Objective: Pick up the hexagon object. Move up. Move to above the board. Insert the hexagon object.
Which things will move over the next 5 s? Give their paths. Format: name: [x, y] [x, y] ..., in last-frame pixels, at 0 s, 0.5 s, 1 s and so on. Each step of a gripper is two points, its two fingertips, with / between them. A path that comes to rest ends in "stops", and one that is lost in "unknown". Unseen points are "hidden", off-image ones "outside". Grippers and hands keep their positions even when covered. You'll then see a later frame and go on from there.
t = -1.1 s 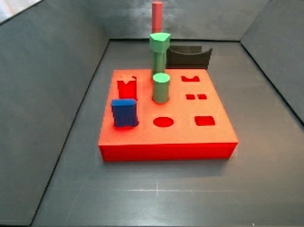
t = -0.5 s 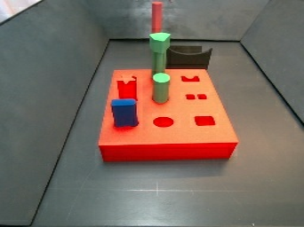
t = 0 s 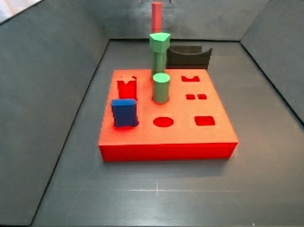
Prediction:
red hexagonal peg: [157, 27] [157, 27] [157, 27] [157, 27] [156, 27] [156, 26] [157, 22] [160, 13] [166, 5] [166, 3] [162, 5]
gripper: [170, 3]/[143, 3] [168, 7]/[141, 6] [169, 13]/[142, 10] [169, 18]/[144, 16] [163, 17]/[151, 16] [164, 14]/[153, 13] [166, 12]/[154, 11] outside outside outside outside

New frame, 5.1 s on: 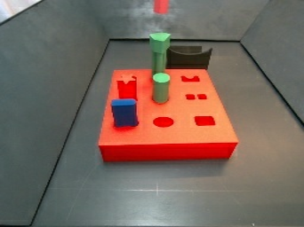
red hexagonal peg: [161, 5] [154, 8] [148, 10] [137, 11] [120, 10] [126, 21] [125, 29] [123, 38] [124, 43] [128, 44] [129, 49]
gripper: outside outside outside outside outside outside [141, 16]/[121, 15] [134, 26]/[116, 26] [133, 31]/[115, 30] [141, 31]/[122, 30] [131, 36]/[112, 36]

